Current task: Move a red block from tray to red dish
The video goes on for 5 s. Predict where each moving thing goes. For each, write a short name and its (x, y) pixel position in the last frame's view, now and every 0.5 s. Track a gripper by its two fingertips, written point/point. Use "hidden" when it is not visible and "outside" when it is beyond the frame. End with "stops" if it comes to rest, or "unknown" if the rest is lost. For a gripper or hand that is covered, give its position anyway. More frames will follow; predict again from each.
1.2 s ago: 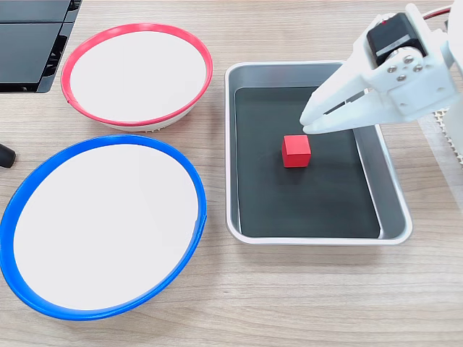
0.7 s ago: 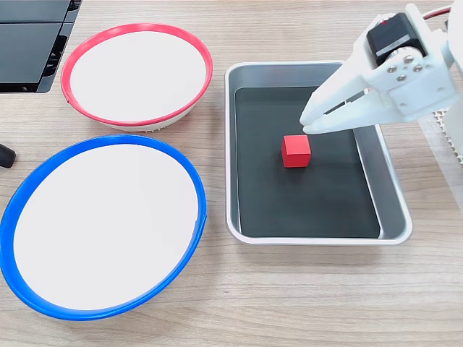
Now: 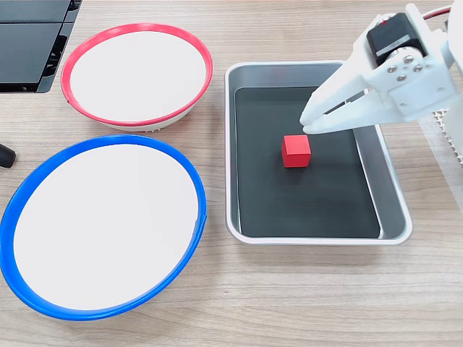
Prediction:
red block: (296, 151) (296, 151) (296, 151) (296, 151) (296, 151) (294, 148) (289, 138) (281, 124) (230, 73) hidden (130, 40)
white robot gripper: (302, 122)/(305, 131) (305, 40)/(313, 48) (234, 54)/(244, 51) (340, 115)/(315, 71) (317, 158)/(294, 109) (304, 166)/(288, 126) (294, 153)/(286, 127) (284, 140)/(282, 116) (219, 82)/(237, 74) outside (134, 42)/(164, 48)

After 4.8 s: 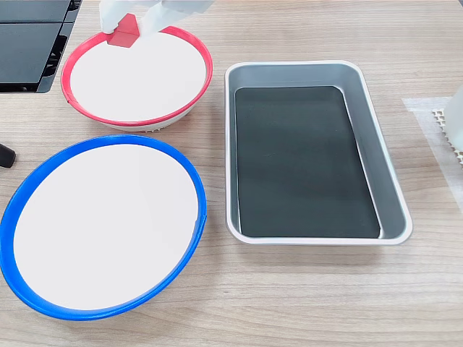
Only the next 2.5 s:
red block: (123, 30) (140, 55) (157, 80) (168, 95) stops
white robot gripper: (106, 32)/(142, 36) (174, 58)/(197, 65) (242, 85)/(253, 93) (292, 119)/(295, 128) (302, 120)/(305, 129) (302, 120)/(305, 129)

